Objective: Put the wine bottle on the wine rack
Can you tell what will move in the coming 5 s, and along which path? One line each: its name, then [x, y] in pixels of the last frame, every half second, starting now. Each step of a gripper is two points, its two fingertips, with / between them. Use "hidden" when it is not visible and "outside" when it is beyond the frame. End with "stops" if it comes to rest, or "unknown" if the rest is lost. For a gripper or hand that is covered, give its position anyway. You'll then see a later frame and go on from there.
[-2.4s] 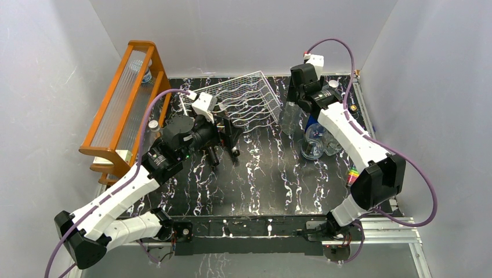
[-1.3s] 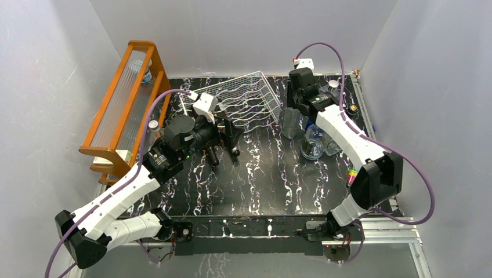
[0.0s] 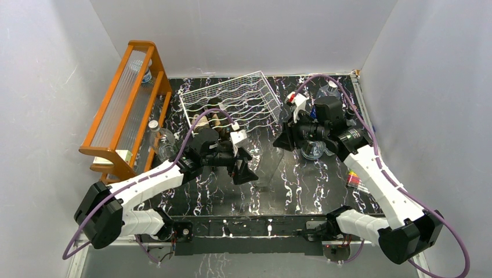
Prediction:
clear glass wine bottle: [271, 163] [269, 159] [267, 157] [265, 154] [265, 153] [264, 150] [265, 146] [266, 142] stops
robot's left gripper: [252, 159]/[259, 178] [255, 159]/[261, 177] [256, 160]/[260, 175] [257, 160]/[260, 173] [258, 161]/[260, 174] [254, 150]/[256, 165] [248, 131]/[249, 146] [250, 125]/[250, 139] [255, 127]/[253, 140] [255, 127]/[253, 140] [252, 122]/[252, 146]
robot's right gripper: [274, 143]/[279, 138] [269, 144]/[273, 139] [267, 141]/[270, 136] [268, 138]/[271, 133] [268, 137]/[272, 132] [271, 137]/[281, 127] [276, 131]/[290, 121] [273, 137]/[286, 127] [264, 155]/[276, 145] [262, 156]/[272, 149] [266, 152]/[278, 145]

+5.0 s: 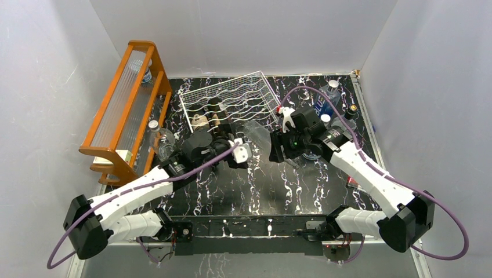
clear glass wine bottle: [266, 141] [263, 144] [259, 140] [251, 134] [248, 130] [243, 122] [241, 117] stops
robot's left gripper: [242, 125]/[250, 151] [219, 131]/[240, 145] [224, 129]/[246, 141] [231, 108]/[255, 119] [230, 109]/[253, 120] [227, 115]/[251, 126] [226, 117]/[250, 126] stops
robot's right gripper: [270, 158]/[283, 153] [264, 161]/[277, 158] [259, 156]/[272, 154] [253, 154]/[266, 152] [252, 147]/[265, 146] [239, 134]/[251, 133] [241, 126]/[253, 126] [237, 126]/[248, 125] [236, 126]/[252, 125] [241, 126]/[257, 124] [251, 139]/[259, 138]

